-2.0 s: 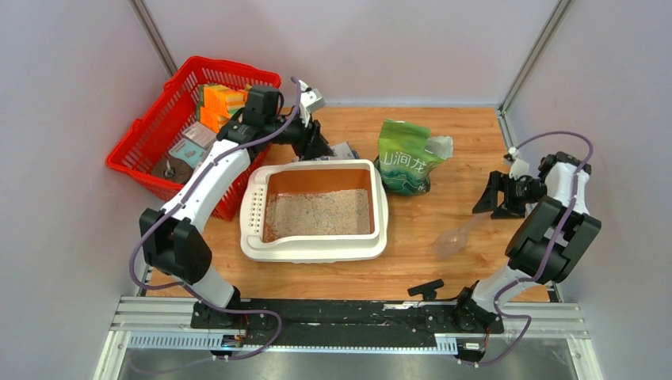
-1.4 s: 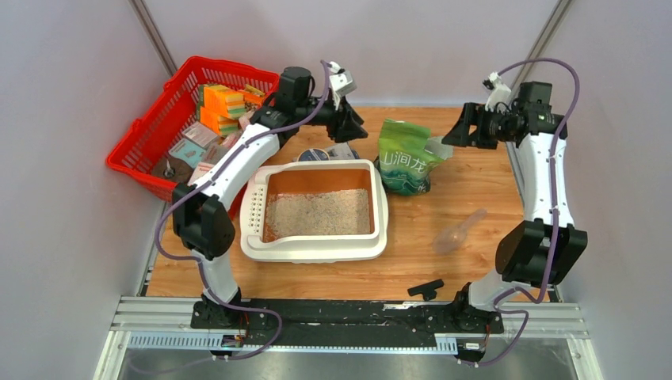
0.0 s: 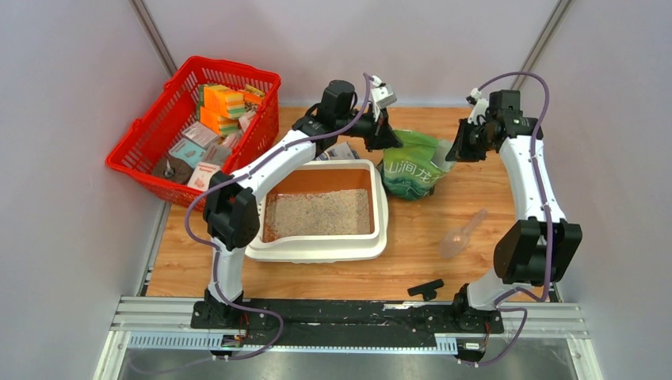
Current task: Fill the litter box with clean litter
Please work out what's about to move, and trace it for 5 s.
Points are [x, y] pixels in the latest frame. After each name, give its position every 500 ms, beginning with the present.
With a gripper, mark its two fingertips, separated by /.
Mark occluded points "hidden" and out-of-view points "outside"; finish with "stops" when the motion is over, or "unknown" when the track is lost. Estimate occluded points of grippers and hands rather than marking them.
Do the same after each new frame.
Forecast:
robot's left gripper: [404, 145]/[404, 145] [403, 151]/[403, 151] [403, 150]/[403, 150] [401, 149]/[401, 149] [399, 147]/[399, 147] [395, 135]/[397, 140] [398, 140]/[401, 146] [402, 141]/[402, 141] [402, 141]/[402, 141] [400, 142]/[400, 142] [395, 138]/[395, 138]
robot's right gripper: [448, 159]/[448, 159] [453, 168]/[453, 168] [458, 183]/[476, 177] [445, 188]/[459, 177] [440, 180]/[446, 175] [442, 171]/[444, 169] [441, 167]/[442, 165] [440, 171]/[451, 163] [445, 175]/[461, 162] [439, 163]/[451, 150] [437, 163]/[443, 155]

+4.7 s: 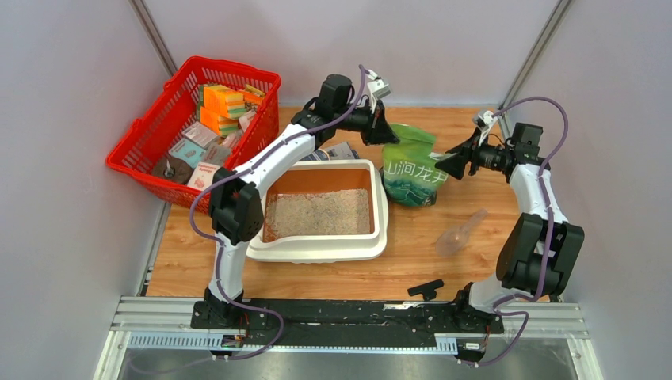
robot's left gripper: [398, 140]/[398, 140] [394, 138]/[394, 138] [394, 137]/[394, 137] [389, 134]/[391, 137] [382, 134]/[385, 137] [386, 142]/[389, 147] [392, 146]/[396, 147] [394, 148]/[394, 148] [391, 154]/[391, 154] [387, 156]/[387, 156] [377, 118]/[382, 129]
robot's right gripper: [436, 164]/[446, 153] [435, 161]/[441, 154] [430, 162]/[435, 156] [432, 160]/[434, 158] [428, 164]/[430, 162] [429, 163]/[431, 162] [430, 161]/[432, 161] [433, 163]/[433, 163] stops

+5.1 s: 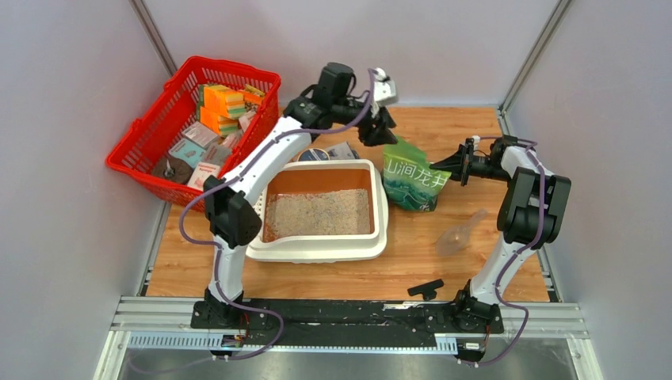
green litter bag: [413, 177] [414, 181] [414, 183] [414, 184] [410, 183] [410, 183] [410, 182] [411, 180] [410, 184] [410, 190] [410, 192]
robot's left gripper: [395, 128]/[397, 142] [410, 158]/[410, 172] [409, 167]/[409, 167] [408, 165]/[408, 165] [407, 163]/[407, 163] [407, 163]/[407, 163] [406, 162]/[406, 162] [406, 160]/[406, 160] [405, 164]/[405, 164] [404, 174]/[404, 175] [423, 171]/[422, 184]
robot's right gripper: [431, 167]/[430, 167] [429, 167]/[429, 168] [428, 167]/[428, 167] [458, 146]/[460, 151] [424, 178]/[432, 159] [418, 168]/[422, 154] [418, 169]/[420, 160] [432, 165]/[434, 159] [433, 168]/[433, 168] [431, 184]/[432, 183] [432, 182]/[432, 182]

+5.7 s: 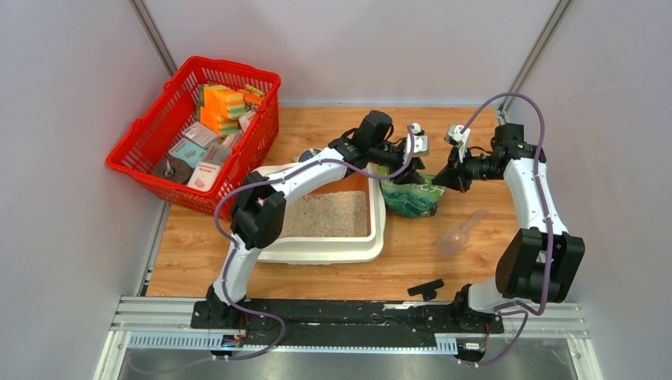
robot's left gripper: [425, 170]/[424, 183] [424, 178]/[424, 178] [423, 170]/[423, 170] [423, 169]/[423, 169] [424, 168]/[424, 168] [422, 166]/[422, 166] stops
robot's right gripper: [432, 182]/[432, 181] [433, 182]/[434, 181] [477, 180]/[478, 179] [451, 241]/[452, 229] [436, 271]/[425, 252] [438, 290]/[418, 272] [438, 302]/[414, 288] [434, 292]/[421, 280] [434, 286]/[421, 268] [433, 289]/[422, 274] [429, 283]/[423, 274]

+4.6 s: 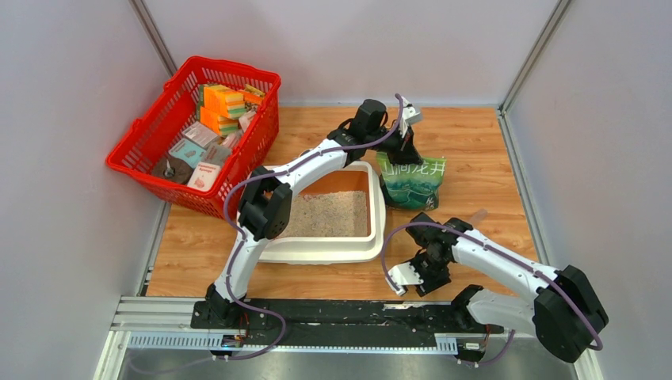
black bag clip: [430, 287] [430, 282] [428, 281] [427, 282] [427, 274] [435, 249] [447, 218] [458, 188] [455, 192] [451, 190] [445, 190]
robot's left gripper: [421, 161]/[421, 161] [422, 161]/[422, 161] [422, 161]/[422, 161] [423, 161]/[423, 161] [423, 162]/[423, 162] [419, 169]/[419, 169] [416, 182]/[416, 182] [418, 180]/[418, 180] [427, 178]/[427, 178] stops
robot's right gripper: [432, 287]/[422, 274] [428, 281]/[423, 273] [429, 286]/[421, 271] [429, 286]/[422, 273] [427, 272]/[426, 271] [441, 228]/[441, 227] [467, 178]/[467, 178] [465, 184]/[465, 184] [462, 189]/[462, 188] [459, 187]/[459, 187] [452, 183]/[452, 183]

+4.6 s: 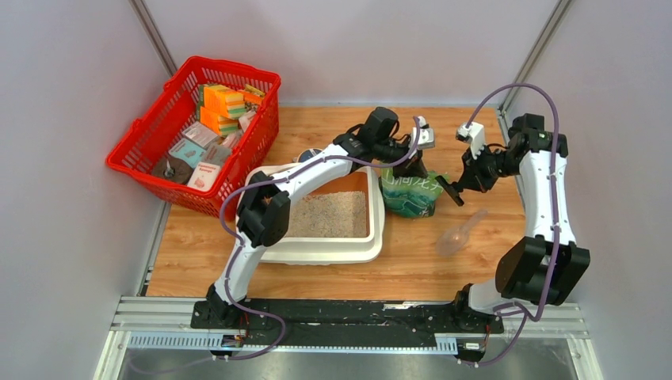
black bag clip: [450, 190] [444, 190] [442, 189] [440, 189] [439, 187] [439, 184] [440, 182] [440, 181] [441, 179] [455, 170] [460, 173]
robot's right gripper: [458, 186]/[458, 185] [452, 183]/[452, 183] [443, 185]/[443, 185] [443, 184]/[443, 184] [443, 181]/[443, 181] [447, 173]/[457, 163] [448, 181]/[457, 167] [442, 181]/[447, 170] [444, 175]/[444, 173] [467, 156]/[469, 153] [465, 173]/[467, 169]

